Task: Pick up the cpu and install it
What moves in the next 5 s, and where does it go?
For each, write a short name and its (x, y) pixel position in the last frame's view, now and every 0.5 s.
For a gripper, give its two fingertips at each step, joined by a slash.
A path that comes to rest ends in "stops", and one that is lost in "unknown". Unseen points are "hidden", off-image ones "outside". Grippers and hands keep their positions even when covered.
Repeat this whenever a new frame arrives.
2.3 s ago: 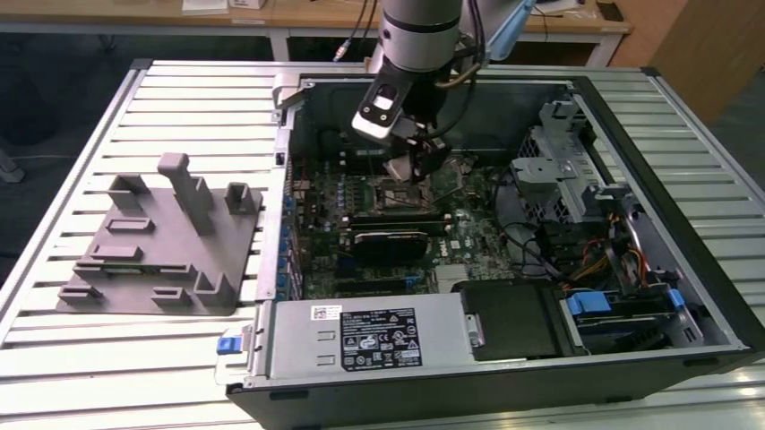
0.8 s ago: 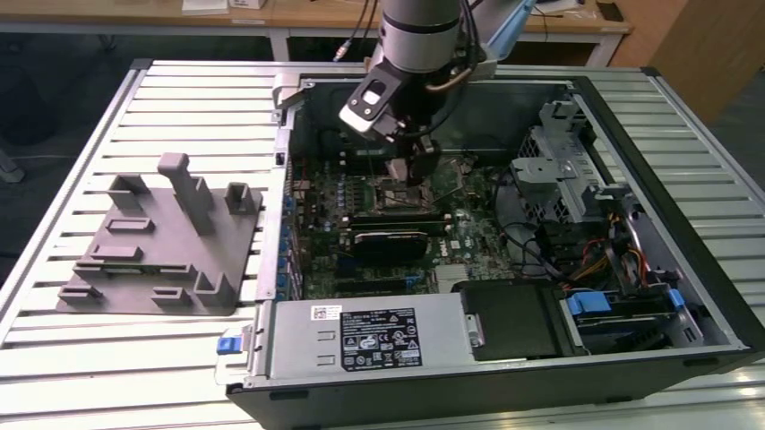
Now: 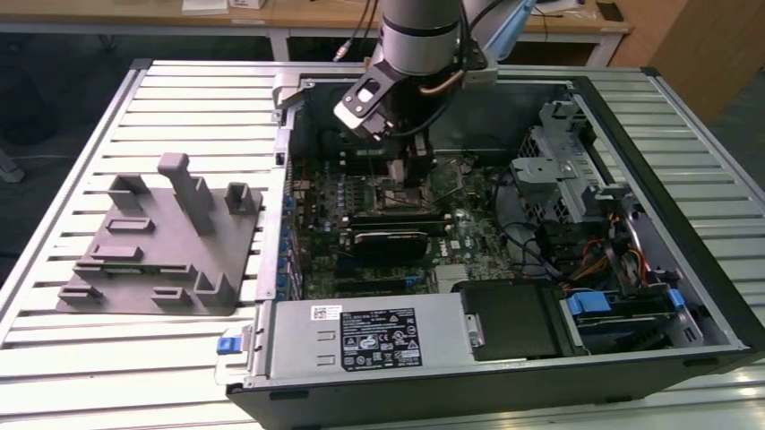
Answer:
square silver CPU: (404, 170) (405, 174) (405, 178) (405, 180) (405, 183) (405, 184) (405, 185) (404, 186) stops
gripper: (409, 192)/(405, 169) (409, 195)/(405, 172) (408, 199)/(404, 176) (408, 202)/(403, 179) (407, 204)/(403, 181) (407, 205)/(402, 183) (406, 205)/(403, 183) stops

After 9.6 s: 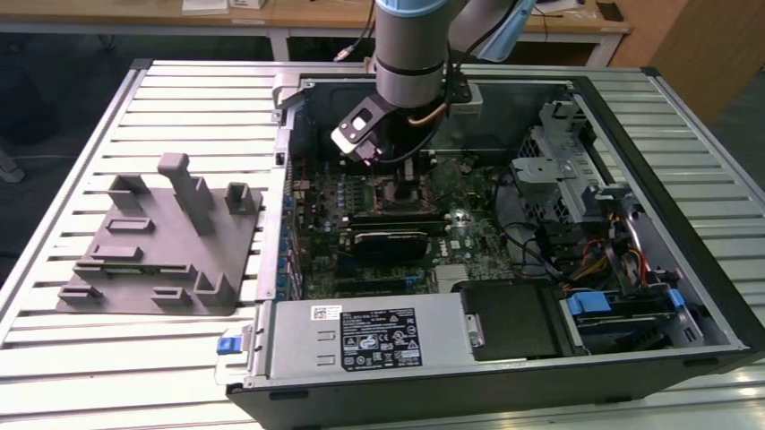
gripper: (401, 203)/(400, 191) (401, 198)/(400, 196) (400, 197)/(400, 197) (400, 197)/(400, 197) (400, 198)/(400, 198) (400, 199)/(400, 198) (401, 197)/(401, 197) (401, 191)/(401, 190) (403, 182)/(403, 182) stops

